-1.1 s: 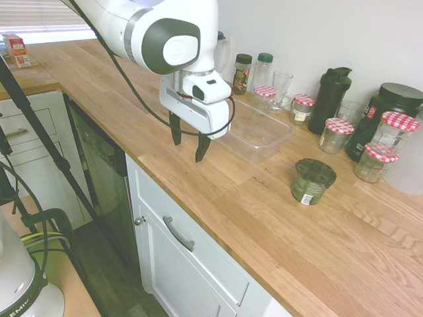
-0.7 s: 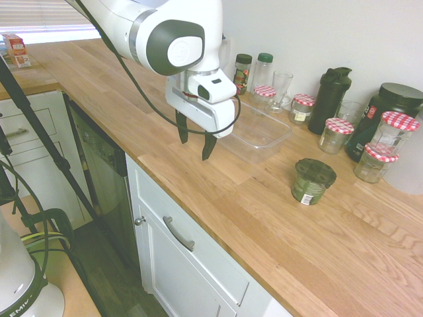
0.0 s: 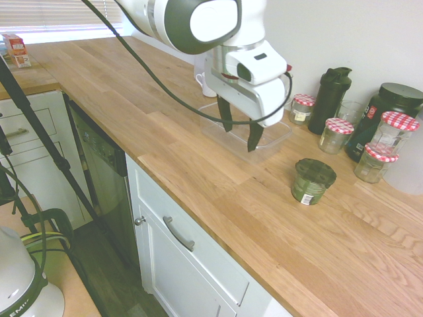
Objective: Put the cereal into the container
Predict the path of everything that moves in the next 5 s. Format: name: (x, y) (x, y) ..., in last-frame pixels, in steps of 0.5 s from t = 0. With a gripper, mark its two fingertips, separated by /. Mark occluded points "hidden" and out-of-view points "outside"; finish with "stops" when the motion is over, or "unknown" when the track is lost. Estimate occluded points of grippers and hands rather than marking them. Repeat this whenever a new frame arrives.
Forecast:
green cereal cup: (313, 182) (313, 182) (313, 182) (313, 182) (313, 182) (315, 182) (316, 149) (282, 107) (239, 102) (230, 110) (234, 114)
gripper: (254, 150)/(232, 131) (288, 187)/(266, 163) (299, 197)/(278, 174) (305, 198)/(286, 175) (312, 204)/(294, 181) (316, 202)/(298, 179) (324, 175)/(309, 157) (287, 106)/(271, 95) (239, 113)/(226, 105) (235, 120)/(223, 112) (240, 125)/(228, 116)

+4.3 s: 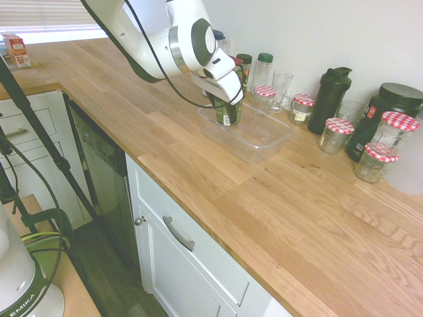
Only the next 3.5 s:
green cereal cup: (229, 108) (232, 112) (236, 116) (238, 119) stops
gripper: (233, 118)/(221, 111) (238, 123)/(226, 114) (240, 127)/(229, 118) (241, 130)/(229, 121) (241, 130)/(227, 120) (234, 127)/(219, 116) (220, 102)/(204, 91) (226, 124)/(206, 112)

